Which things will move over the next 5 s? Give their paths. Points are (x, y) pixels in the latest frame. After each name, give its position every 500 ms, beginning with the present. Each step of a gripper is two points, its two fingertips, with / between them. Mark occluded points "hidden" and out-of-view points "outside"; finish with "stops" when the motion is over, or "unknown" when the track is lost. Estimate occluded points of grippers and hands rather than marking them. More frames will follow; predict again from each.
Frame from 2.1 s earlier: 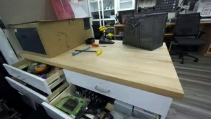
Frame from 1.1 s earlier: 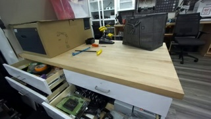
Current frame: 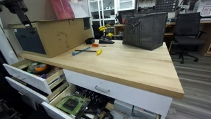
gripper: (33, 32)/(34, 34) (33, 36)/(36, 37) (46, 48)/(52, 48) (71, 62)/(75, 60) (71, 61)/(73, 59) (71, 63)/(72, 61) (69, 63)/(71, 61) (69, 63)/(71, 61) (73, 66)/(74, 63) (75, 79)/(76, 72) (77, 87)/(78, 79)

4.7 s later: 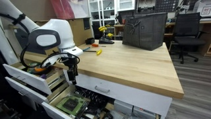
gripper: (76, 83)/(77, 75) (78, 90)/(80, 80) (84, 95)/(85, 84) (89, 101)/(92, 89) (94, 99)/(97, 87) (95, 99)/(98, 87) (96, 102)/(99, 90) (96, 102)/(99, 90) (95, 102)/(99, 90) stops

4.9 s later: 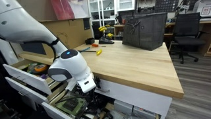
gripper: (95, 101)/(100, 89) (97, 103)/(101, 91) (96, 103)/(101, 91) (96, 103)/(101, 91) (96, 104)/(99, 91) (91, 106)/(94, 92) outside/(70, 111) outside/(70, 104) (71, 108)/(77, 94) (80, 101)/(86, 88) (87, 101)/(94, 88)

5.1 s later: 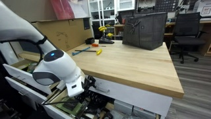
gripper: (88, 101)/(95, 88) (92, 100)/(98, 87) (93, 99)/(99, 87) (94, 99)/(99, 87) (93, 102)/(97, 89) (94, 104)/(99, 90) (94, 102)/(99, 89) stops

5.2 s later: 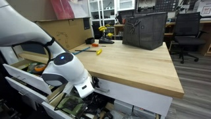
gripper: (94, 102)/(98, 89) (94, 102)/(98, 89) (94, 102)/(98, 89) (94, 103)/(98, 89) (92, 102)/(97, 89) (91, 98)/(97, 86) (91, 98)/(98, 86) (92, 102)/(98, 90) (93, 103)/(98, 91) (93, 104)/(99, 91) (94, 105)/(98, 92)

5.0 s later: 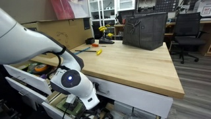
wide white drawer with metal handle: (112, 93) (111, 95) (110, 97) (108, 99) (108, 100) stops
gripper: (94, 105)/(98, 92) (94, 109)/(96, 94) outside/(89, 105) outside/(81, 110) (67, 117)/(76, 99) (65, 101)/(74, 84) (66, 85)/(70, 70) (77, 73)/(76, 65) (83, 70)/(83, 70) (87, 84)/(87, 84) (87, 98)/(87, 98)

